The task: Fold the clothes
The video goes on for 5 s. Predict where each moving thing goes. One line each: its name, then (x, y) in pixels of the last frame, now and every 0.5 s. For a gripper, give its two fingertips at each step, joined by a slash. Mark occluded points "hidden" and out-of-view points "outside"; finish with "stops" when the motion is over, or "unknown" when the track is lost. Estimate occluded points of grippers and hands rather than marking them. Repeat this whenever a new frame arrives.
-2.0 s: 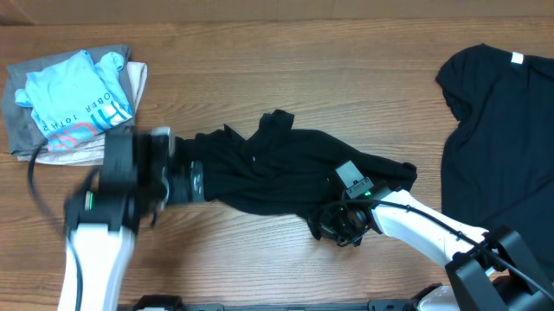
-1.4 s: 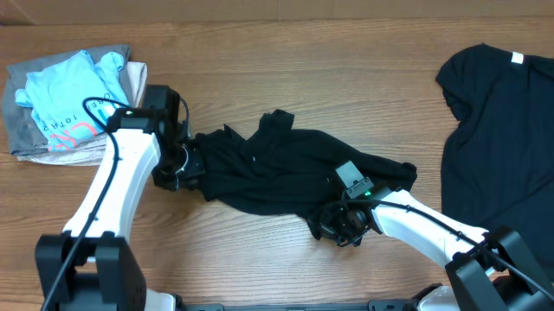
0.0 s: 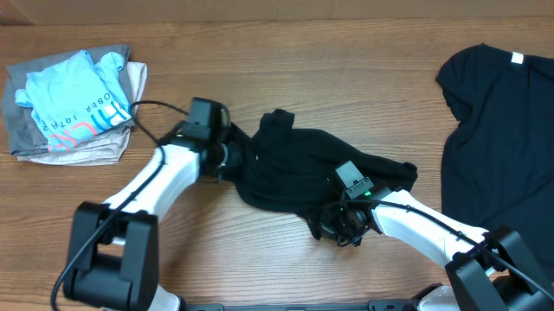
black t-shirt: (296, 170) (301, 170) (306, 169) (304, 169) (304, 168) (304, 168) (304, 168) (304, 168) (302, 166) (296, 159) (274, 145)
robot's left gripper: (235, 157)/(235, 157) (254, 159)/(254, 159) (243, 140)/(243, 140) (205, 152)/(207, 151) (213, 162)/(222, 158) (214, 158)/(228, 153) (222, 159)/(232, 156) (227, 159)/(228, 159) (216, 124)/(216, 124) (200, 110)/(200, 110) (160, 90)/(160, 90)
robot's right gripper: (325, 235)/(325, 235) (324, 235)/(325, 235) (324, 235)/(325, 235) (324, 235)/(325, 236) (324, 235)/(325, 236) (324, 235)/(325, 236) (324, 235)/(325, 236) (325, 235)/(325, 236) (329, 222)/(329, 222) (370, 198)/(370, 198) (449, 171)/(449, 171)

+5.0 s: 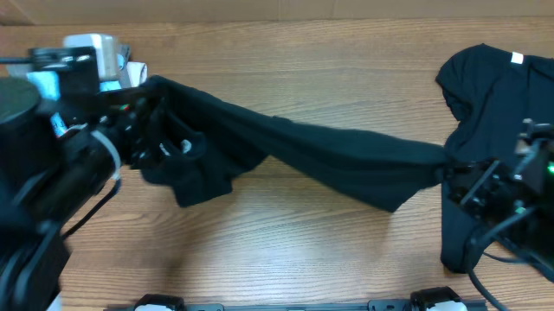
black t-shirt: (274, 145) (262, 194) (251, 244) (259, 222) (258, 200) (262, 211) (274, 207) (266, 208) (263, 228) (285, 210) (299, 169)
robot's left gripper: (160, 90)/(160, 90) (84, 138)/(84, 138) (20, 229)/(20, 229) (60, 196)/(60, 196) (57, 183)/(58, 183) (67, 186)/(68, 186) (107, 189)/(108, 189) (66, 172)/(67, 172) (30, 242)/(31, 242) (147, 105)/(148, 104) (213, 72)/(213, 72)
robot's right gripper: (449, 171)/(449, 171) (505, 168)/(505, 168) (518, 172)/(518, 172) (497, 167)/(497, 167) (508, 162)/(508, 162) (509, 161)/(509, 162) (492, 164)/(492, 164) (515, 157)/(515, 158) (540, 168)/(540, 168) (455, 134)/(455, 134) (410, 92)/(410, 92)

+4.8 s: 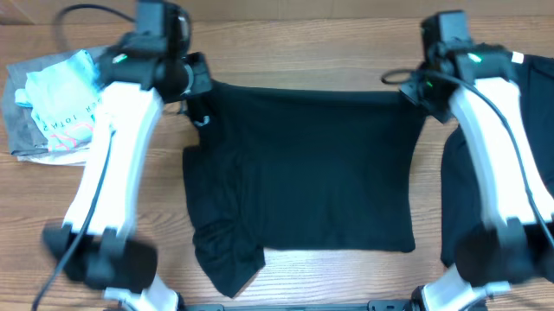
black t-shirt: (299, 173) (300, 162) (303, 161) stops
robot's left gripper: (199, 80)/(200, 79) (219, 69)/(221, 69) (218, 63)/(231, 60) (218, 43)/(223, 42) (247, 86)/(247, 86) (240, 98)/(240, 98) (220, 95)/(237, 91) (220, 97)/(239, 92) (224, 100)/(236, 97) (225, 102)/(232, 99) (215, 87)/(215, 87)
robot's right gripper: (422, 101)/(422, 101) (413, 85)/(413, 85) (406, 73)/(418, 81) (399, 72)/(406, 75) (385, 81)/(385, 81) (365, 86)/(393, 97) stops

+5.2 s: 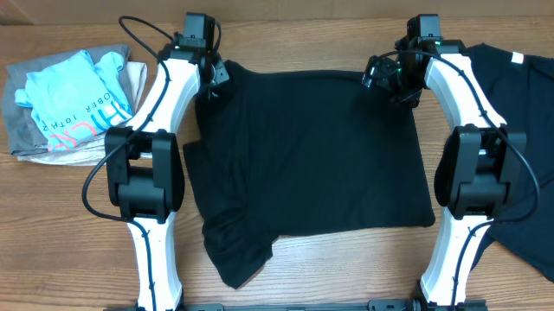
robot's left gripper: (209, 77)/(209, 77) (200, 65)/(200, 64) (190, 79)/(193, 78) (181, 50)/(187, 48) (228, 83)/(228, 83) (224, 81)/(225, 81) (217, 76)/(217, 76) (215, 81)/(215, 81) (214, 87)/(214, 87) (215, 85)/(216, 85) (216, 73)/(216, 73)

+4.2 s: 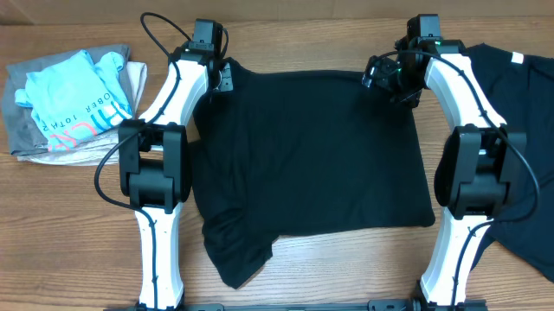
robot's left gripper: (214, 85)/(215, 85) (216, 81)/(216, 81) (217, 69)/(217, 69) (218, 56)/(218, 56) (214, 43)/(227, 42) (222, 67)/(233, 69) (227, 62)/(229, 62) (226, 42)/(231, 43) (207, 60)/(209, 60) (202, 80)/(204, 79) (210, 80)/(212, 80)

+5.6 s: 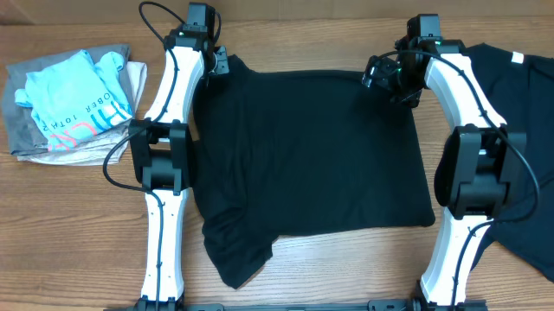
robot's left gripper: (212, 70)/(215, 69) (203, 55)/(209, 53) (182, 30)/(220, 21) (182, 35)/(222, 26) stops
robot's right gripper: (362, 85)/(395, 98) (362, 85)/(395, 98) (362, 85)/(395, 98) (362, 85)/(395, 98) (374, 106)/(375, 106) (373, 90)/(373, 90) (371, 90)/(371, 90) (377, 73)/(377, 73) (375, 55)/(392, 63) (429, 32)/(463, 55) (447, 35)/(480, 60)

